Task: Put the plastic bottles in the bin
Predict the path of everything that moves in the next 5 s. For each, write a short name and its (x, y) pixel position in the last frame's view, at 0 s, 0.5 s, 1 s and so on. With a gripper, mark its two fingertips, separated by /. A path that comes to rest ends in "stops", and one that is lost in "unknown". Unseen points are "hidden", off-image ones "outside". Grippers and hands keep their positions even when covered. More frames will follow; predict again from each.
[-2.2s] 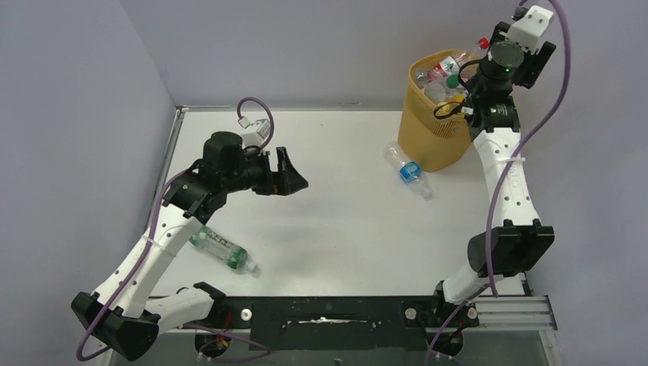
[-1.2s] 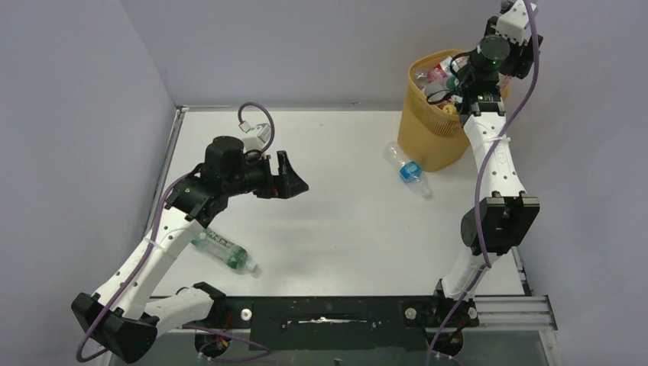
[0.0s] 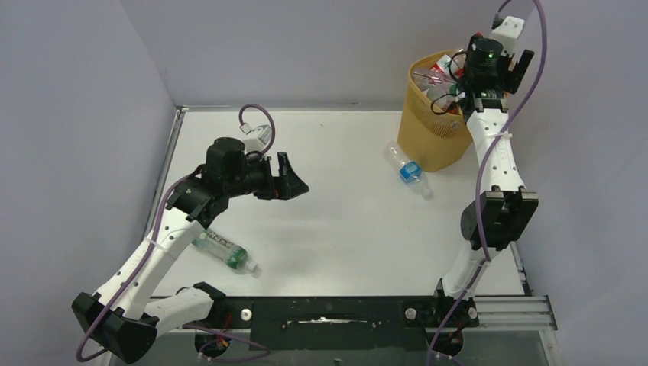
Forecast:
robot's left gripper: (286, 187)/(307, 188) (288, 188)/(309, 189) (285, 189)/(307, 190) (278, 192)/(301, 190) (278, 194)/(300, 190) (278, 198)/(301, 195) (281, 198)/(304, 195) (285, 197)/(307, 194) stops
robot's right gripper: (488, 62)/(519, 73) (507, 44)/(545, 59) (497, 66)/(538, 82) (435, 136)/(467, 146) (411, 185)/(442, 195) (417, 178)/(444, 187) (417, 177)/(444, 182) (416, 187)/(437, 191) (415, 192)/(431, 194) (405, 192)/(420, 193) (408, 190)/(424, 190)

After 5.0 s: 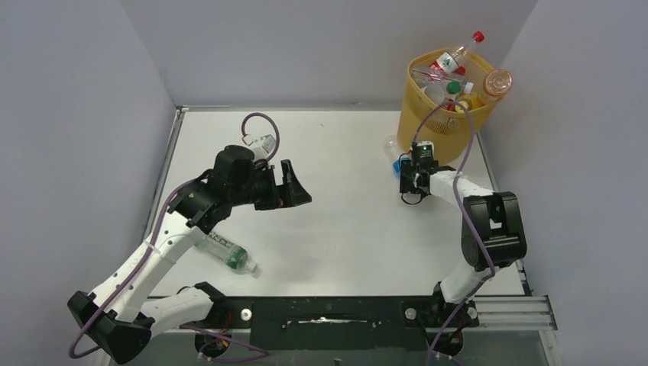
clear bottle with blue label: (400, 163) (384, 155) (377, 117) (433, 48) (451, 47) (469, 46) (475, 55) (474, 66) (474, 73) stops
robot's left gripper: (287, 201)/(310, 199) (287, 201)/(309, 198) (287, 201)/(309, 199) (285, 201)/(307, 199) (285, 204)/(307, 202) (285, 204)/(307, 202) (286, 204)/(308, 202) (286, 205)/(308, 202) (285, 205)/(308, 202) (269, 204)/(294, 198) (236, 238)/(260, 217)
robot's right gripper: (409, 189)/(423, 190) (402, 187)/(411, 186) (385, 155)/(395, 153) (450, 90)/(461, 92) (487, 74)/(497, 78) (478, 77)/(487, 81) (464, 93)/(472, 98) (461, 88)/(479, 99) (462, 83)/(485, 96) (448, 92)/(477, 102) (376, 144)/(403, 144)

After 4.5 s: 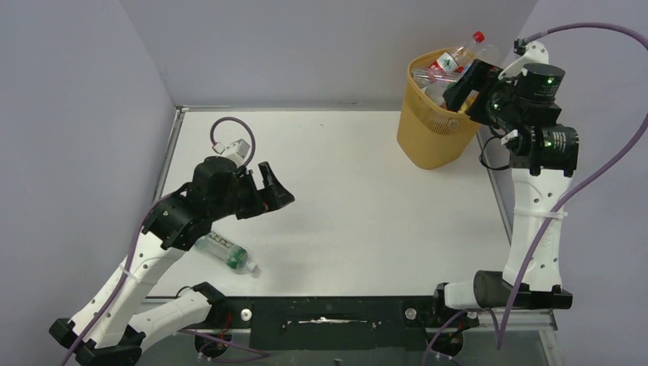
clear bottle with green label: (223, 249) (223, 249) (223, 249) (225, 248) (227, 246) (246, 241) (291, 227) (336, 214) (366, 205) (366, 205) (360, 205)
robot's left gripper: (268, 204)/(292, 198) (236, 241)/(259, 219) (235, 267)/(251, 241) (238, 269)/(251, 245) (251, 265)/(261, 250) (261, 260)/(265, 254) (321, 235)/(327, 232) (350, 239)/(359, 239) (355, 229)/(382, 234) (311, 226)/(339, 227) (297, 220)/(324, 219)
robot's right gripper: (445, 93)/(474, 103) (375, 147)/(402, 146) (381, 171)/(408, 168) (382, 188)/(407, 185) (379, 189)/(404, 186) (378, 194)/(403, 190) (381, 194)/(407, 191) (392, 189)/(422, 190) (399, 186)/(430, 191) (397, 210)/(427, 216) (375, 228)/(401, 234)

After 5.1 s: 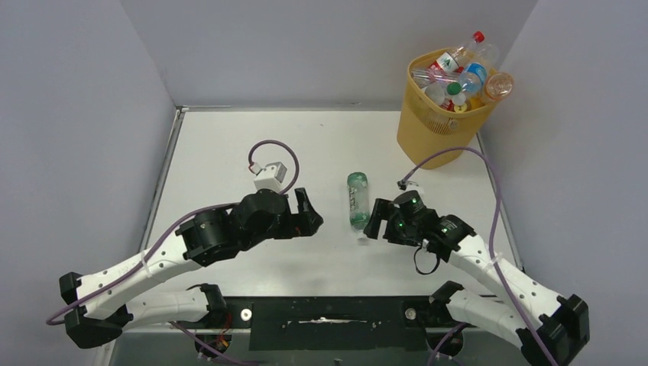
clear bottle with green label: (358, 205) (351, 205) (357, 188) (394, 103) (426, 43) (442, 48) (444, 55) (394, 73) (337, 123) (316, 151) (319, 160)
orange bottle: (493, 90) (493, 90) (493, 90) (493, 90) (493, 90) (498, 89) (507, 87) stops
robot's left gripper: (293, 221)/(320, 219) (286, 222)/(313, 220) (285, 222)/(311, 220) (283, 223)/(310, 220) (281, 221)/(308, 218) (276, 221)/(303, 217) (275, 220)/(302, 216) (275, 220)/(302, 216) (277, 213)/(306, 210) (277, 153)/(302, 146) (291, 155)/(314, 156)
robot's right gripper: (366, 232)/(391, 236) (352, 234)/(371, 238) (347, 234)/(354, 236) (337, 157)/(345, 158) (397, 86)/(404, 91) (398, 83)/(403, 89) (422, 69)/(429, 86) (419, 66)/(429, 86) (410, 70)/(423, 89) (382, 114)/(402, 125) (382, 150)/(404, 159)

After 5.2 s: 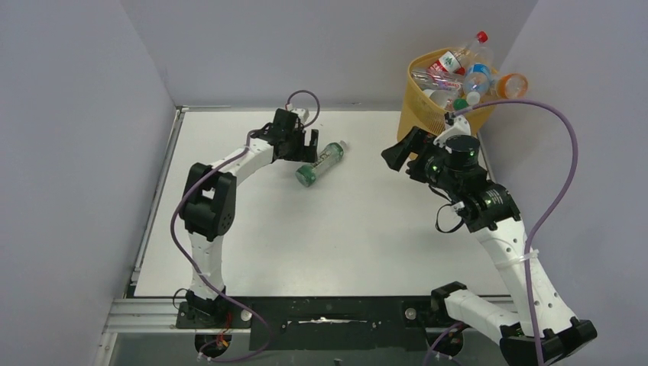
clear bottle with green label: (321, 163) (334, 165) (343, 150) (344, 150) (345, 152) (344, 155) (348, 157) (360, 147) (393, 108) (424, 75) (452, 52)
robot's left gripper: (294, 157)/(316, 159) (323, 187)/(339, 193) (329, 175)/(341, 179) (381, 89)/(393, 93) (347, 185)/(357, 189) (337, 195)/(342, 202) (337, 197)/(342, 203) (349, 184)/(355, 188) (353, 175)/(360, 178) (317, 160)/(335, 165) (303, 178)/(322, 182)
robot's right gripper: (384, 153)/(407, 162) (388, 161)/(411, 169) (404, 154)/(427, 163) (437, 141)/(460, 150) (411, 120)/(432, 128) (372, 127)/(387, 132) (373, 127)/(386, 131) (339, 168)/(353, 170) (343, 154)/(355, 157) (420, 70)/(432, 78) (447, 52)/(457, 61)

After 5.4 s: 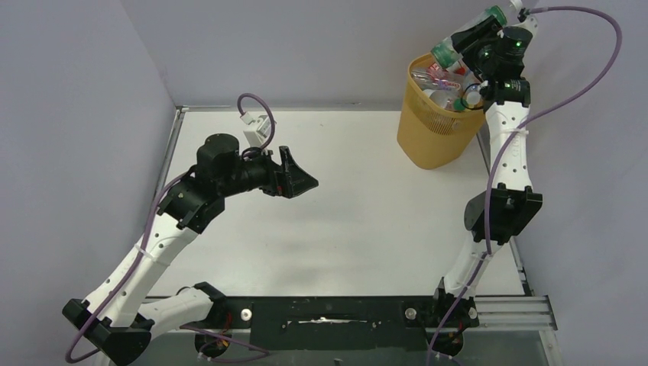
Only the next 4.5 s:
clear bottle with green label: (473, 35) (450, 47) (427, 58) (374, 72) (310, 95) (291, 103) stops
robot's left gripper: (297, 177)/(317, 181) (296, 176)/(315, 181) (297, 177)/(315, 182) (297, 180)/(316, 184) (299, 181)/(318, 184) (274, 149)/(294, 140) (278, 94)/(298, 91) (282, 87)/(302, 86) (281, 95)/(298, 94) (281, 122)/(294, 122)
robot's right gripper: (455, 37)/(465, 48) (462, 29)/(474, 45) (461, 31)/(473, 47) (461, 33)/(472, 49) (449, 35)/(464, 49) (376, 91)/(397, 97) (361, 149)/(381, 152) (360, 169)/(379, 171) (360, 175)/(378, 177) (360, 180)/(378, 182)

